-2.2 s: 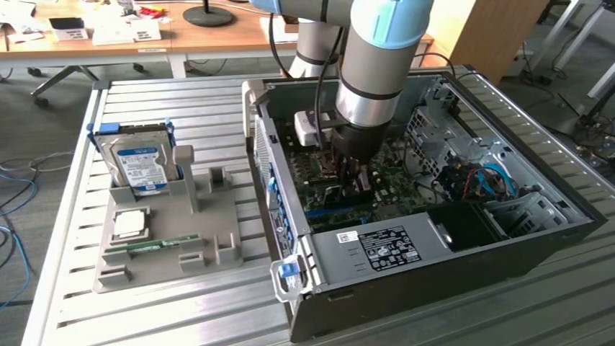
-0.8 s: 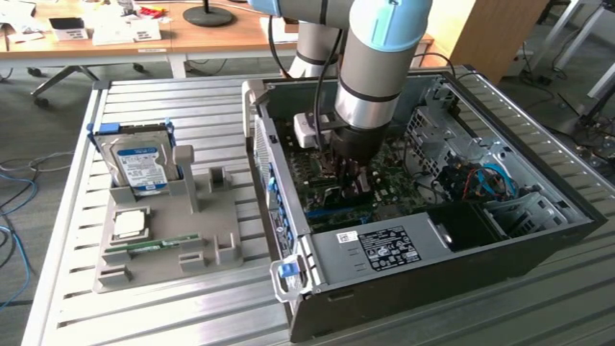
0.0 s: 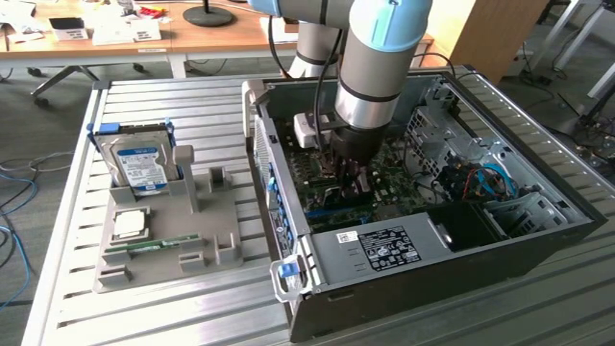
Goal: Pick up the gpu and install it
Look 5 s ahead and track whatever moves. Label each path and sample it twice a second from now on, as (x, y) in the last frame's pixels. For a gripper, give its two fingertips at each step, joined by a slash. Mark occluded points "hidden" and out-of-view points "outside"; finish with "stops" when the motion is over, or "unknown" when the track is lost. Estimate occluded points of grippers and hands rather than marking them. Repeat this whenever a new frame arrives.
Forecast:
gripper: (338, 194)/(341, 202) (338, 195)/(341, 203) (338, 195)/(341, 203) (337, 195)/(341, 203) (336, 191)/(342, 207) (336, 189)/(343, 208) (336, 187)/(344, 207) (337, 182)/(345, 202) (339, 176)/(347, 196) (341, 170)/(349, 190) (342, 164)/(351, 184)

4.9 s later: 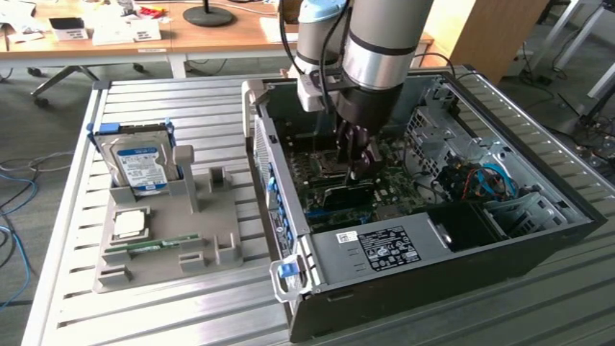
gripper: (342, 165)/(351, 185) (343, 159)/(352, 179) (344, 155)/(354, 175) (345, 151)/(355, 171) (346, 150)/(355, 171) (346, 150)/(355, 171) (346, 151)/(355, 170) (347, 155)/(353, 167) (349, 160)/(350, 162) stops

